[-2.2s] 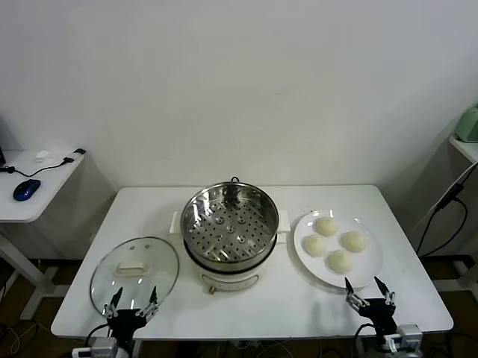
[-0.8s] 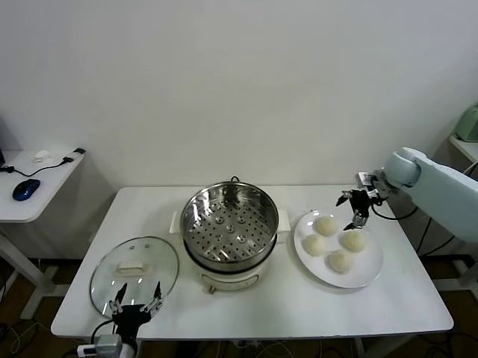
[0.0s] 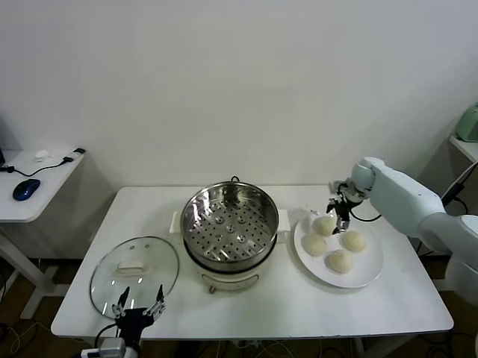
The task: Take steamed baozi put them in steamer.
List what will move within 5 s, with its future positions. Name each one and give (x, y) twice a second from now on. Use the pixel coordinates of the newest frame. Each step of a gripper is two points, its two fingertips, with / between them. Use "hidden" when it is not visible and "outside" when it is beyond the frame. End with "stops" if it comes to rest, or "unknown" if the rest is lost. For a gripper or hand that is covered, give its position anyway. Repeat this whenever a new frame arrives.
white steamed baozi: (326, 226) (324, 226) (310, 196) (253, 191) (236, 202) (230, 208) stops
white steamed baozi: (314, 245) (314, 245) (314, 245) (314, 245) (314, 245) (314, 245) (314, 245) (314, 245) (314, 245) (314, 245) (314, 233)
robot's right gripper: (328, 214)/(332, 236) (327, 216)/(331, 234) (304, 178)/(310, 196) (232, 185)/(252, 198) (225, 200)/(247, 205) (218, 204)/(243, 210) (244, 172)/(268, 186) (316, 200)/(329, 224) (321, 228)/(326, 252) (317, 234)/(319, 257) (315, 227)/(318, 246)

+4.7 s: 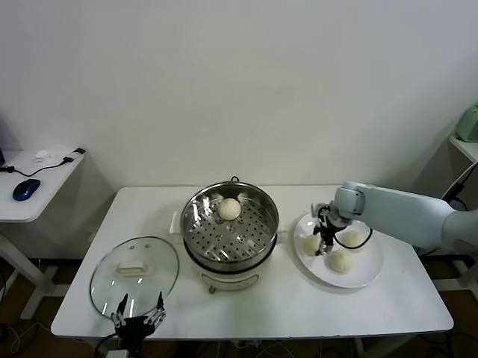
white steamed baozi: (314, 245) (314, 225) (254, 204) (225, 203) (217, 215) (208, 227) stops
white steamed baozi: (341, 261) (341, 261) (341, 261) (341, 261) (341, 261) (341, 261) (341, 261) (341, 261) (341, 261) (340, 258) (306, 241)
robot's right gripper: (316, 236)/(318, 255) (313, 206)/(316, 226) (248, 181)/(249, 203) (217, 204)/(219, 226) (210, 217)/(211, 238) (217, 202)/(221, 228) (309, 191)/(317, 217) (347, 234)/(355, 260) (342, 247)/(348, 273) (339, 252)/(344, 272) (318, 202)/(326, 220)

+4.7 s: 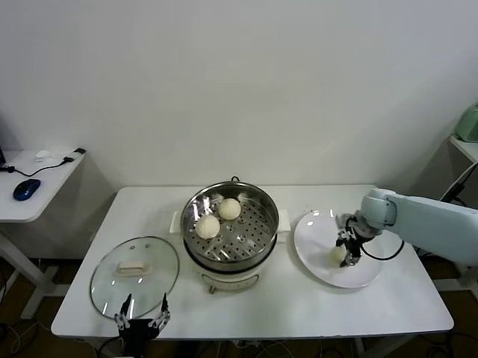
white steamed baozi: (339, 256) (283, 231) (236, 219) (226, 248) (226, 253) stops
white steamed baozi: hidden hidden (354, 241) (354, 241) (354, 241) (354, 241) (354, 241) (354, 241) (347, 237) (314, 217) (281, 197)
robot's right gripper: (337, 244)/(342, 263) (281, 179)/(293, 197) (222, 226)/(244, 234) (215, 252)/(238, 255) (217, 246)/(248, 249) (286, 178)/(311, 196) (356, 204)/(370, 228) (359, 223)/(367, 247) (356, 230)/(362, 253) (350, 221)/(355, 238) (292, 174)/(295, 192)

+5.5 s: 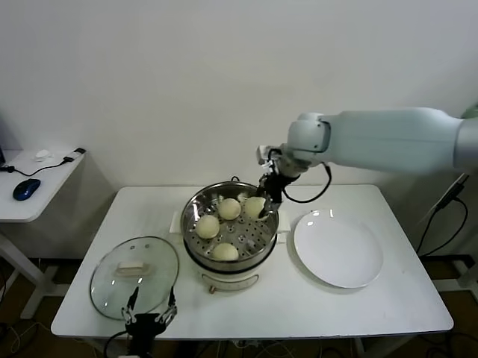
white steamed baozi: (256, 208) (254, 224) stops
robot's left gripper: (139, 287)/(173, 286) (138, 286)/(171, 285) (137, 286)/(171, 285) (130, 266)/(165, 265) (119, 246)/(155, 245) (110, 241)/(146, 244) (115, 248)/(136, 261) (119, 257)/(130, 272) (121, 252)/(130, 268) (121, 256)/(125, 264) (122, 257)/(123, 259)
robot's right gripper: (259, 200)/(262, 220) (257, 215)/(259, 234) (251, 201)/(254, 226) (274, 129)/(262, 151) (335, 143)/(313, 158) (364, 224)/(339, 230) (365, 258)/(339, 261) (368, 263)/(342, 264) (368, 263)/(341, 264) (366, 262)/(339, 264) (368, 259)/(340, 261)

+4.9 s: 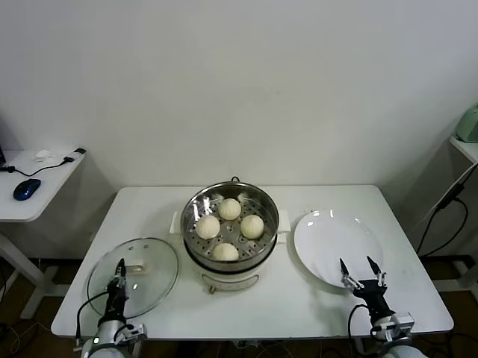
glass lid with white handle: (133, 277) (119, 259) (125, 221) (186, 220) (227, 217) (231, 220) stops
robot's left gripper: (123, 259)/(124, 260) (108, 241)/(110, 242) (104, 199)/(106, 201) (169, 196)/(170, 197) (215, 192)/(216, 194) (221, 195)/(222, 197) (221, 200)/(222, 202) (222, 197)/(224, 206) (209, 190)/(221, 211) (141, 197)/(173, 210) (122, 240)/(155, 242)
robot's right gripper: (367, 259)/(339, 261) (373, 255)/(345, 257) (373, 250)/(345, 252) (370, 248)/(342, 252) (371, 250)/(343, 254) (374, 251)/(345, 253) (374, 248)/(345, 251) (371, 248)/(342, 251) (368, 251)/(340, 254) (370, 251)/(341, 254) (365, 250)/(336, 252)

